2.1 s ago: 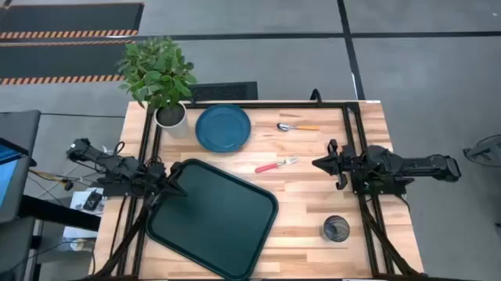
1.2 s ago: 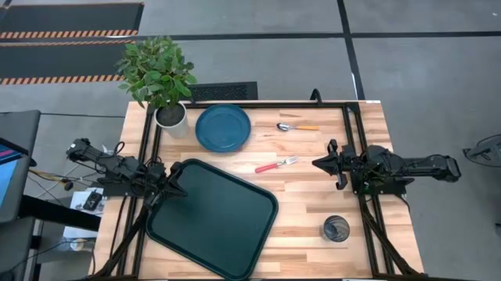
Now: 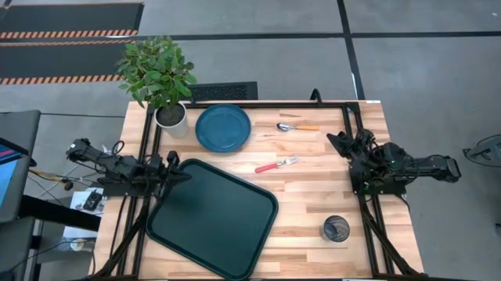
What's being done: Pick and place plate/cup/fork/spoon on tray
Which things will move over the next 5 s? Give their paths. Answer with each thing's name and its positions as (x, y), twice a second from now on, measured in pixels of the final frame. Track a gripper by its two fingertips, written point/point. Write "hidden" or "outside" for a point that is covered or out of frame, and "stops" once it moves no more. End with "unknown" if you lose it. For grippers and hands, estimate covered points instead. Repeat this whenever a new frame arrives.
blue plate: (223, 128) (223, 128) (223, 128) (223, 128) (223, 128) (223, 128) (223, 128) (223, 128) (223, 128) (227, 124) (233, 125)
robot's left gripper: (192, 177)/(192, 177) (192, 171)/(192, 171) (192, 170)/(192, 170) (188, 161)/(187, 165) (191, 167)/(188, 174) (169, 147)/(165, 156) (187, 161)/(183, 168) (184, 159)/(183, 166) stops
robot's right gripper: (328, 136)/(328, 135) (324, 137)/(323, 136) (336, 125)/(335, 123) (294, 126)/(299, 118) (267, 139)/(271, 128) (255, 149)/(258, 139) (237, 150)/(237, 139) (235, 153)/(234, 143) (238, 150)/(238, 140) (240, 147)/(239, 143) (237, 145)/(237, 145)

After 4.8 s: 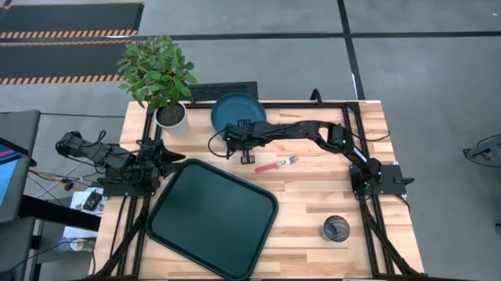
blue plate: (238, 116) (222, 142) (225, 189) (230, 213) (227, 229) (227, 230) (228, 233) (230, 233) (231, 233) (230, 235) (229, 239)
robot's left gripper: (185, 157)/(185, 164) (185, 157)/(185, 164) (185, 156)/(185, 163) (185, 156)/(185, 162) (183, 152)/(185, 158) (183, 152)/(185, 159) (183, 153)/(185, 159) (185, 157)/(186, 163) (190, 167)/(193, 173) stops
robot's right gripper: (240, 144)/(240, 144) (232, 168)/(232, 168) (239, 215)/(239, 214) (244, 243)/(244, 243) (243, 259)/(243, 258) (245, 261)/(245, 259) (246, 263)/(244, 257) (240, 245)/(239, 238) (229, 191)/(230, 186) (232, 200)/(232, 195) (231, 205)/(232, 200)

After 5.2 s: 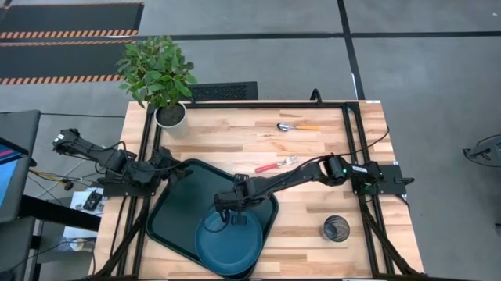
translucent gray cup: (334, 229) (334, 229) (334, 229) hidden (333, 226) (316, 206) (273, 183) (268, 194) (265, 201) stops
robot's right gripper: (233, 204)/(234, 199) (265, 199)/(267, 194) (304, 222)/(313, 210) (316, 243)/(328, 234) (324, 233)/(328, 230) (311, 214)/(312, 213) (269, 195)/(269, 195) (264, 208)/(264, 207) (263, 214)/(263, 214) stops

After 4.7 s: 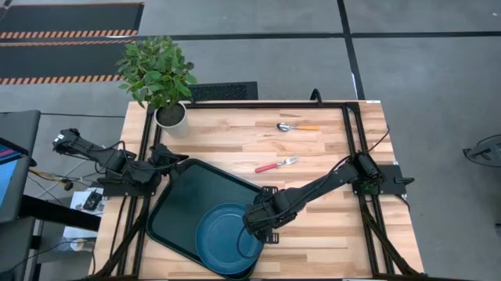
fork with red handle: (276, 165) (276, 165) (276, 165) (276, 165) (277, 165) (277, 164) (278, 164) (277, 163) (265, 158) (242, 149) (213, 167)
robot's left gripper: (189, 156)/(192, 163) (189, 156)/(192, 163) (189, 157)/(192, 163) (189, 157)/(192, 164) (190, 161)/(193, 167) (189, 161)/(192, 167) (189, 159)/(192, 165) (189, 159)/(192, 165) (189, 158)/(192, 165) (192, 154)/(193, 160) (204, 154)/(205, 159)
robot's right gripper: (264, 219)/(264, 217) (264, 217)/(264, 213) (264, 220)/(264, 212) (259, 220)/(260, 206) (271, 177)/(275, 165) (300, 158)/(310, 153) (290, 155)/(299, 153) (291, 159)/(295, 158) (286, 149)/(286, 149) (261, 135)/(261, 135) (227, 154)/(227, 154)

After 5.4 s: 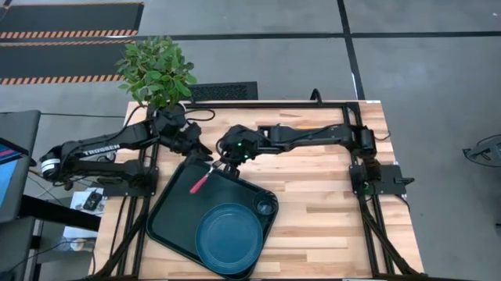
fork with red handle: (205, 177) (200, 179) (199, 181) (198, 184) (190, 196) (188, 200) (188, 206) (187, 214) (187, 217) stops
robot's left gripper: (212, 153)/(212, 159) (213, 156)/(213, 161) (213, 159)/(213, 162) (213, 161)/(213, 161) (199, 178)/(199, 178) (196, 180)/(196, 180) (197, 187)/(197, 187) (197, 195)/(197, 195) stops
robot's right gripper: (219, 161)/(219, 161) (216, 161)/(216, 161) (214, 161)/(214, 161) (215, 161)/(216, 160) (242, 164)/(243, 157) (263, 194)/(264, 185) (270, 214)/(272, 204) (273, 217)/(275, 208) stops

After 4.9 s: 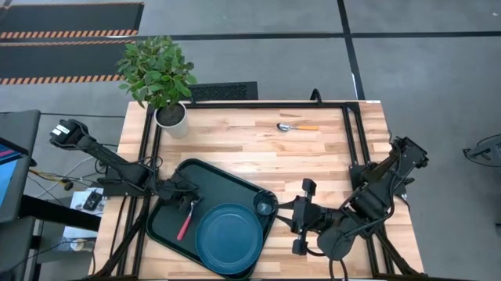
spoon with orange handle: (297, 127) (297, 127) (297, 127) (297, 127) (297, 127) (297, 127) (295, 122) (281, 132) (270, 147) (258, 154) (248, 160)
robot's left gripper: (199, 197)/(200, 198) (199, 197)/(199, 199) (199, 196)/(200, 201) (199, 194)/(199, 199) (200, 188)/(200, 193) (200, 184)/(201, 188) (201, 183)/(201, 187) (202, 170)/(202, 173) (206, 159)/(207, 162) (215, 151)/(219, 154) (221, 152)/(225, 155)
robot's right gripper: (273, 217)/(275, 208) (273, 217)/(275, 208) (275, 173)/(280, 166) (296, 132)/(303, 121) (298, 133)/(302, 124) (296, 134)/(299, 127) (293, 129)/(293, 128) (280, 136)/(281, 135) (270, 153)/(271, 151) (256, 155)/(256, 153) (249, 160)/(249, 158)

